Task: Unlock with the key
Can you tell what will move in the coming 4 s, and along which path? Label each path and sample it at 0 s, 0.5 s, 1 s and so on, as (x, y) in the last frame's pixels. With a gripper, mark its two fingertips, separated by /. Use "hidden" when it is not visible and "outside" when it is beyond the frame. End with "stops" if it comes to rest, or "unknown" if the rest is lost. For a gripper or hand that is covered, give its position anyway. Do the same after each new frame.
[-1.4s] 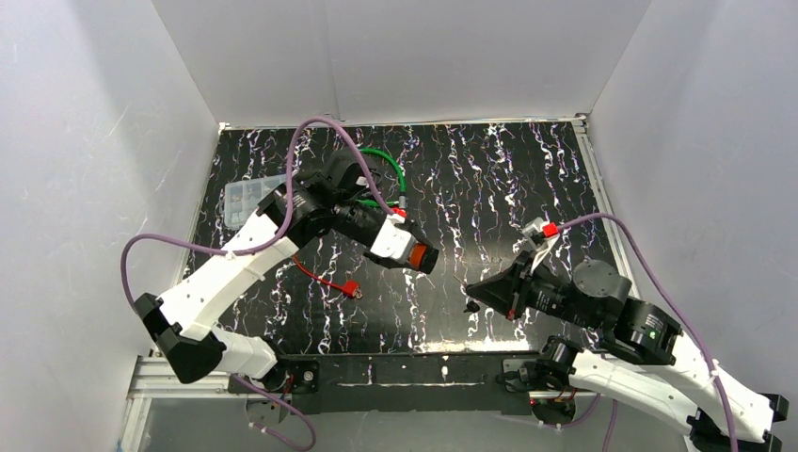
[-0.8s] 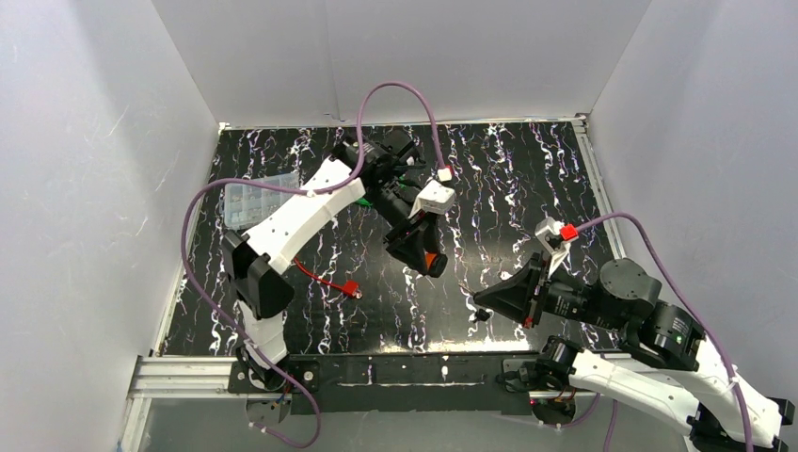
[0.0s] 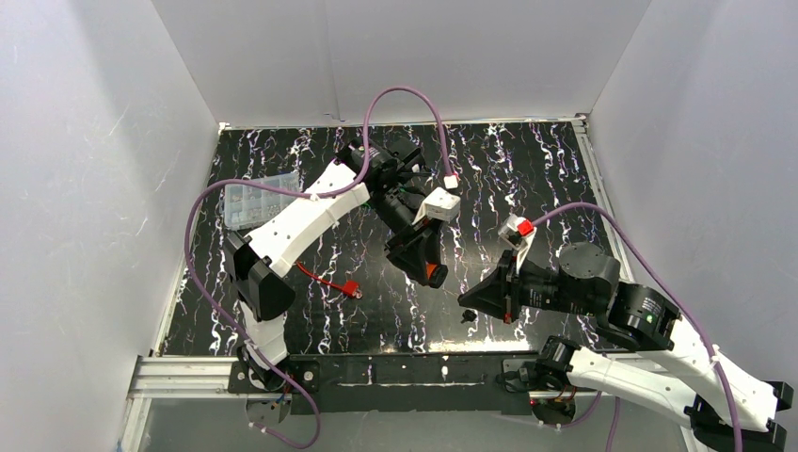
black-headed keys on ring: (465, 307) (465, 304) (462, 301) (460, 300) (461, 296) (464, 299) (462, 298) (460, 292) (459, 286)
right gripper: (458, 297)/(459, 302) (458, 294)/(460, 299) (456, 291)/(457, 296) (454, 290)/(455, 295) (455, 286)/(456, 291) (459, 289)/(460, 294) (457, 288)/(458, 293) (456, 283)/(457, 288) (455, 278)/(456, 283)

